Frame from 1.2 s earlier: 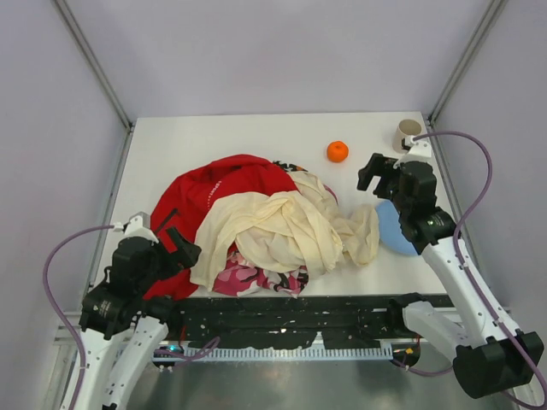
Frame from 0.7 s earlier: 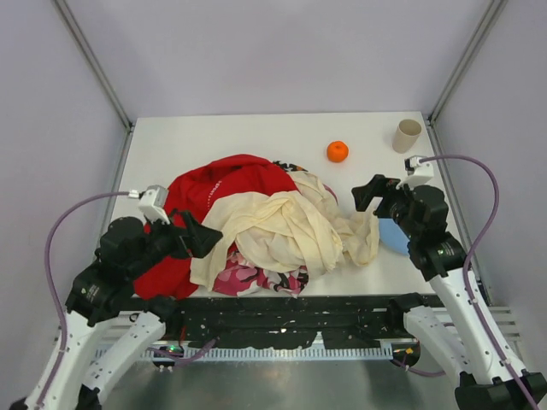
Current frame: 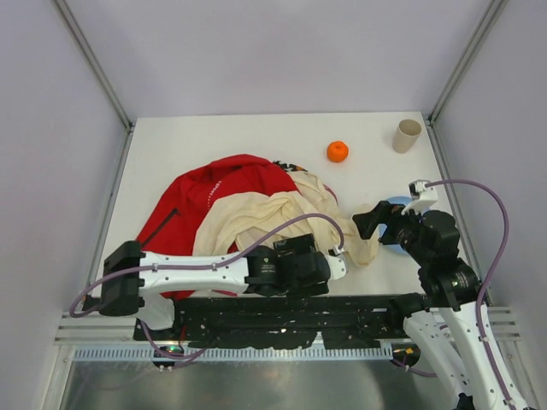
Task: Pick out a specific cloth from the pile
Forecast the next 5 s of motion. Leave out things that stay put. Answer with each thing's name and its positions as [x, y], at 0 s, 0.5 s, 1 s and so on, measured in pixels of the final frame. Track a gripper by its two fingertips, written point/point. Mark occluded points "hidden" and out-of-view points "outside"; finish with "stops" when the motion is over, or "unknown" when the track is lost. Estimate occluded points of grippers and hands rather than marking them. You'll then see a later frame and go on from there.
white cloth: hidden hidden hidden hidden [292, 255] [289, 250] [289, 240] [288, 214] [343, 159] [409, 107] [374, 107]
cream cloth: [284, 231] [281, 235] [280, 236] [267, 221] [255, 207] [254, 207] [251, 208] [236, 208] [236, 219] [244, 222] [245, 223]
red cloth: [209, 214] [207, 215] [207, 215] [191, 211] [176, 207] [174, 206] [170, 205] [166, 203] [168, 205] stops
pink camouflage cloth: [267, 261] [267, 261] [267, 261] [264, 251] [261, 242] [260, 242] [257, 244] [244, 256] [250, 258] [263, 257] [263, 259]
orange and black camouflage cloth: [289, 178] [289, 178] [289, 178] [285, 178] [282, 178] [282, 178] [286, 183] [321, 231] [332, 255] [323, 274] [323, 274]
robot's left gripper: [292, 249]/[302, 281] [290, 261]/[301, 290] [296, 266]/[296, 267] [265, 221]/[266, 221] [252, 212]/[253, 212] [252, 214]/[254, 215] [248, 215]/[250, 215] [246, 227]/[248, 227] [248, 241]/[250, 241] [231, 241]/[257, 246] [227, 232]/[254, 242]
robot's right gripper: [354, 217]/[380, 217] [354, 227]/[380, 227] [356, 229]/[383, 229] [355, 233]/[381, 233] [320, 278]/[341, 269] [292, 269]/[314, 252] [295, 238]/[296, 237] [291, 176]/[292, 175] [392, 34]/[394, 33] outside [407, 17]/[409, 17]

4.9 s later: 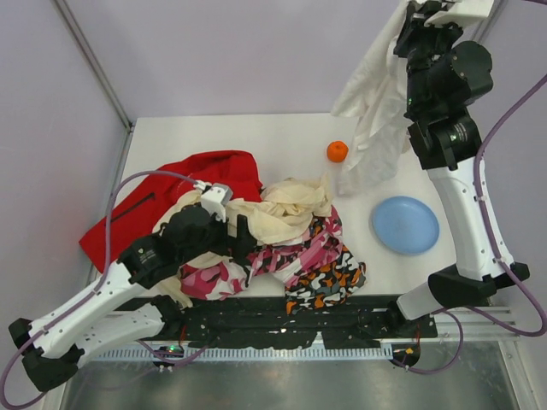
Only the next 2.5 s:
white cloth: [376, 107] [375, 110] [380, 129] [369, 169] stops
robot's left gripper: [229, 231]/[256, 240] [210, 233]/[239, 240] [200, 230]/[231, 232] [192, 229]/[223, 227] [181, 230]/[212, 226] [166, 228]/[197, 220]
robot's right gripper: [414, 1]/[416, 2] [417, 28]/[419, 29] [422, 49]/[424, 49] [382, 129]/[384, 130] [364, 165]/[384, 172] [413, 123]/[446, 140]

